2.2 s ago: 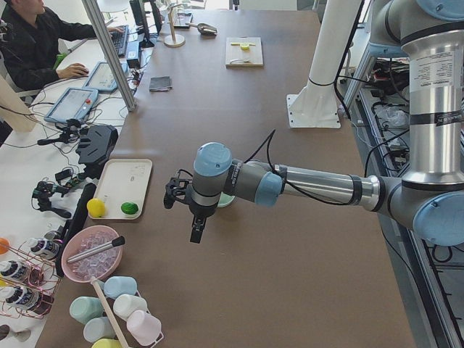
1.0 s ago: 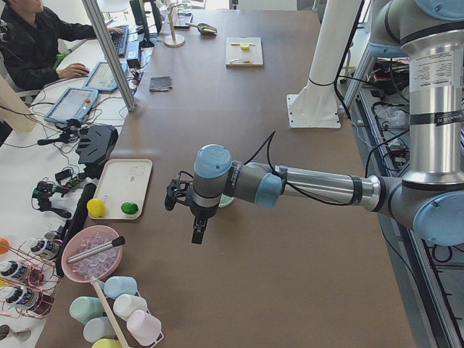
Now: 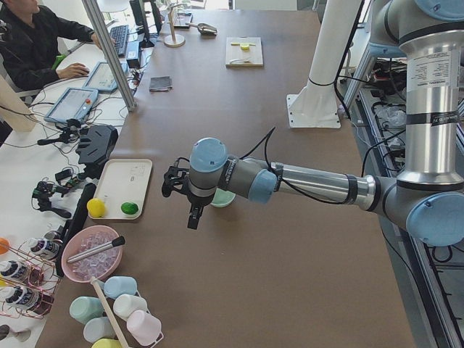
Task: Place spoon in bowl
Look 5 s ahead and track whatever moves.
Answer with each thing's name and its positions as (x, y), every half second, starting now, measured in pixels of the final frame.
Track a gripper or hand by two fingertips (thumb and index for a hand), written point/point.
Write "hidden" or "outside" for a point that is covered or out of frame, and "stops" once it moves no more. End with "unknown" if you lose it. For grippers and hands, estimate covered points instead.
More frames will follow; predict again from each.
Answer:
light green bowl: (221, 196) hidden hidden hidden hidden hidden hidden (214, 107) (219, 105) (222, 106) (224, 106)
green-handled reacher tool: (72, 49) (76, 45) (79, 41) (83, 37) (87, 38) (92, 39) (89, 40) (86, 40) stops
hand on the left: (81, 67)/(88, 70) (77, 60)/(83, 63) (72, 54)/(78, 57) (68, 47)/(73, 50) (72, 47)/(77, 50) (77, 46)/(81, 49) (71, 46)/(77, 49) (67, 45)/(74, 48) stops
hand on the right: (96, 41)/(101, 46) (87, 42)/(91, 45) (78, 42)/(82, 45) (68, 42)/(72, 45) (70, 44)/(75, 46) (73, 45)/(78, 47) (74, 46)/(76, 50) (75, 47)/(75, 53) stops
robot's left gripper: (193, 225)/(200, 201) (195, 206)/(204, 184) (201, 211)/(209, 191) (211, 210)/(218, 191) (217, 208)/(223, 193) (219, 195)/(219, 194) (208, 154)/(209, 154) (215, 118)/(215, 117) (225, 111)/(225, 110) (225, 113)/(226, 112) (223, 111)/(225, 100)
robot's right gripper: (231, 6)/(231, 1) (228, 5)/(228, 0) (227, 5)/(228, 1) (227, 6)/(228, 2) (227, 8)/(227, 4) (228, 15)/(227, 11) (229, 20)/(228, 16) (226, 28)/(227, 24) (226, 31)/(228, 27) (227, 32)/(228, 28) (228, 35)/(229, 30)

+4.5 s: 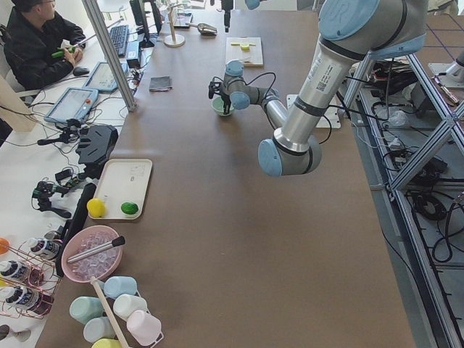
white spoon: (240, 61) (240, 61) (240, 61) (240, 61) (240, 61) (240, 61) (240, 61) (240, 61) (240, 60) (236, 56) (229, 56)
robot's left gripper: (225, 113)/(226, 112) (223, 111)/(224, 99) (210, 105)/(213, 90) (195, 110)/(200, 96) (191, 116)/(198, 103) (190, 117)/(197, 104) (190, 121)/(197, 109) stops
robot's right gripper: (227, 32)/(228, 28) (229, 35)/(230, 31) (233, 46)/(233, 41) (237, 53)/(236, 48) (239, 58)/(238, 51) (239, 60)/(238, 53) (239, 62)/(238, 56) (239, 63)/(238, 59) (238, 62)/(238, 61) (234, 56)/(234, 55) (225, 55)/(226, 54)

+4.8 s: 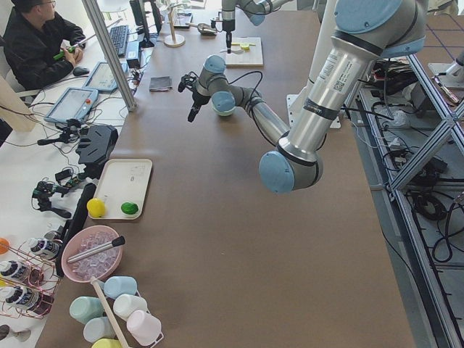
white spoon: (231, 51) (226, 63) (220, 75) (215, 87) (216, 95) (217, 103) stops
robot's left gripper: (190, 121)/(197, 108) (187, 129)/(193, 116) (178, 148)/(186, 134) (174, 160)/(182, 146) (172, 164)/(180, 150) (172, 165)/(180, 151) (171, 168)/(180, 154) (166, 193)/(178, 176) (172, 221)/(184, 200) (182, 244)/(192, 220) (188, 254)/(197, 229)
robot's right gripper: (229, 53)/(229, 52) (217, 62)/(218, 60) (207, 77)/(207, 76) (210, 93)/(210, 92) (214, 98)/(214, 96) (213, 99)/(214, 94) (214, 81)/(216, 74) (225, 46)/(224, 39) (227, 20)/(225, 14) (231, 6)/(230, 0) (235, 4)/outside

